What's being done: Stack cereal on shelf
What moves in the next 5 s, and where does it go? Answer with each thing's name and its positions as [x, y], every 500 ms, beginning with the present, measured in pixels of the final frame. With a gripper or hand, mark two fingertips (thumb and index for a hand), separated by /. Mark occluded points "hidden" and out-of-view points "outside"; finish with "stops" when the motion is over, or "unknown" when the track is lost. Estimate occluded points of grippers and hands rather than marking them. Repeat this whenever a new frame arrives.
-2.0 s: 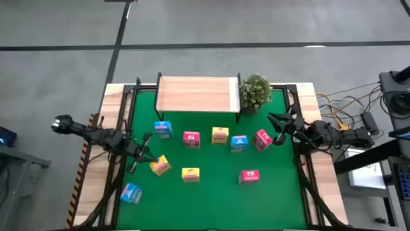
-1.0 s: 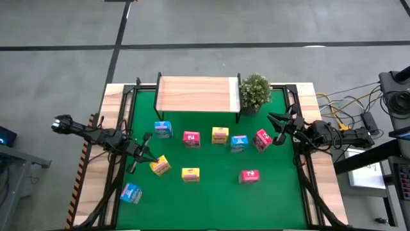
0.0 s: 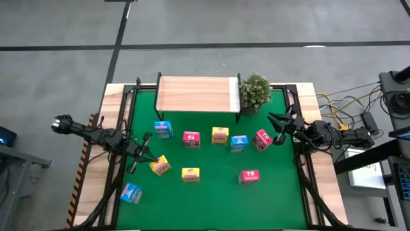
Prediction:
robot's left gripper: [158, 162]/[158, 162] [158, 162]/[158, 162] [157, 159]/[157, 159] [148, 151]/[148, 151] [151, 118]/[151, 118] [165, 118]/[165, 118] [166, 122]/[166, 122] [163, 119]/[163, 119] stops
robot's right gripper: [262, 118]/[263, 116] [262, 118]/[263, 116] [262, 120]/[263, 118] [265, 115]/[266, 113] [256, 110]/[257, 107] [238, 111]/[239, 109] [219, 110]/[219, 108] [216, 117]/[216, 112] [213, 133]/[214, 121] [191, 139]/[191, 127] [191, 142]/[192, 132]

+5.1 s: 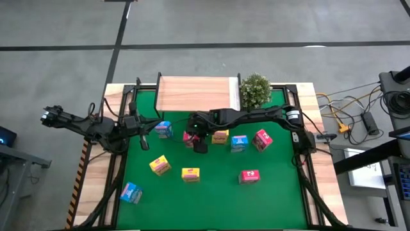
pink cereal box: [192, 139] [192, 141] [189, 111] [189, 89] [188, 89] [189, 90] [190, 91] [191, 92] [191, 92] [186, 90] [181, 88]
robot's right gripper: [191, 141]/[192, 132] [192, 140]/[192, 135] [188, 111]/[189, 105] [190, 87]/[191, 81] [189, 89]/[190, 83] [189, 89]/[190, 82] [188, 90]/[189, 79] [188, 80]/[190, 71] [208, 101]/[208, 100] [196, 97]/[196, 97] [189, 97]/[189, 96]

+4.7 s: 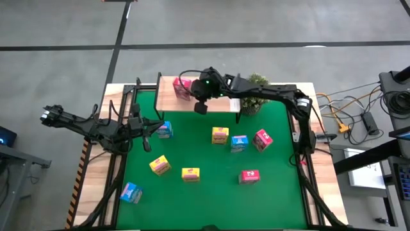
pink cereal box: [183, 89] [181, 87] [181, 84] [181, 83] [182, 81] [183, 80] [184, 76] [184, 76] [183, 76] [181, 77] [179, 77]
black handheld controller: [210, 229] hidden [206, 228] [201, 227] [202, 227] [204, 227] [202, 225] [218, 224] [218, 222] [213, 221] [208, 222]
robot's right gripper: [190, 94]/[190, 94] [185, 99]/[185, 98] [184, 90]/[184, 89] [179, 89]/[179, 88] [181, 84]/[181, 84] [181, 84]/[181, 84] [182, 80]/[182, 80] [193, 83]/[193, 83] [196, 76]/[196, 76] [189, 77]/[189, 77] [187, 86]/[188, 86]

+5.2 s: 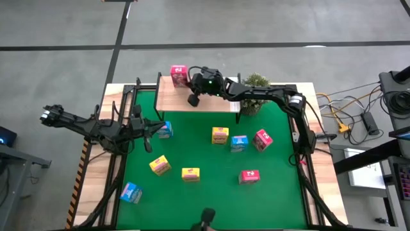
pink cereal box: [179, 76] [179, 76] [177, 76] [175, 76] [174, 76] [174, 76] [175, 75] [175, 75] [170, 74] stops
black handheld controller: [205, 221] [211, 220] [208, 219] [204, 219] [204, 219] [201, 221] [202, 220] [206, 217] [196, 217] [193, 218] [191, 219]
human hand: outside [215, 228]/[217, 224] [209, 228]/[212, 223] [205, 227]/[207, 222] [205, 227]/[207, 222] [202, 230]/[204, 226] [203, 228]/[206, 224] [206, 224]/[209, 218] [196, 222]/[199, 216] [193, 225]/[197, 220] [192, 227]/[195, 223]
robot's right gripper: [185, 84]/[185, 83] [189, 85]/[189, 85] [188, 77]/[188, 77] [186, 79]/[186, 79] [184, 75]/[184, 74] [181, 85]/[181, 85] [183, 75]/[183, 75] [187, 76]/[187, 76] [180, 76]/[180, 75] [177, 79]/[177, 78] [176, 85]/[176, 85]

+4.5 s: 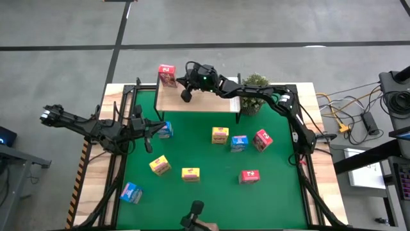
robot's left gripper: [166, 123]/[166, 123] [166, 123]/[166, 123] [166, 123]/[166, 123] [167, 125]/[167, 125] [180, 138]/[180, 138] [184, 147]/[184, 147] [184, 152]/[184, 152] [184, 161]/[184, 161] [179, 176]/[179, 176] [184, 184]/[184, 184] [169, 183]/[169, 183]
robot's right gripper: [177, 79]/[177, 78] [176, 85]/[176, 85] [175, 83]/[175, 82] [181, 103]/[181, 103] [193, 117]/[193, 117] [206, 114]/[206, 114] [209, 116]/[209, 116] stops

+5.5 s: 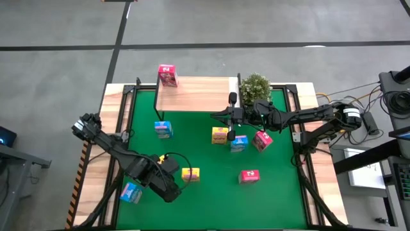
yellow cereal box: [160, 166] [160, 166] [160, 166] [160, 166] [160, 166] [160, 166] [160, 166] [160, 166] [162, 165] [167, 164] [171, 142]
robot's left gripper: [172, 179]/[172, 179] [169, 177]/[169, 178] [161, 163]/[165, 175] [159, 160]/[165, 171] [158, 160]/[164, 171] [157, 159]/[162, 171] [155, 158]/[162, 168] [155, 157]/[162, 168] [158, 160]/[163, 168] [165, 162]/[168, 170] [168, 139]/[171, 148]
robot's right gripper: [210, 116]/[210, 115] [210, 116]/[210, 115] [210, 116]/[210, 116] [210, 116]/[210, 116] [210, 117]/[210, 116] [210, 117]/[210, 117] [210, 117]/[210, 117] [210, 117]/[210, 117] [210, 117]/[210, 117] [210, 117]/[210, 117] [216, 122]/[216, 122]

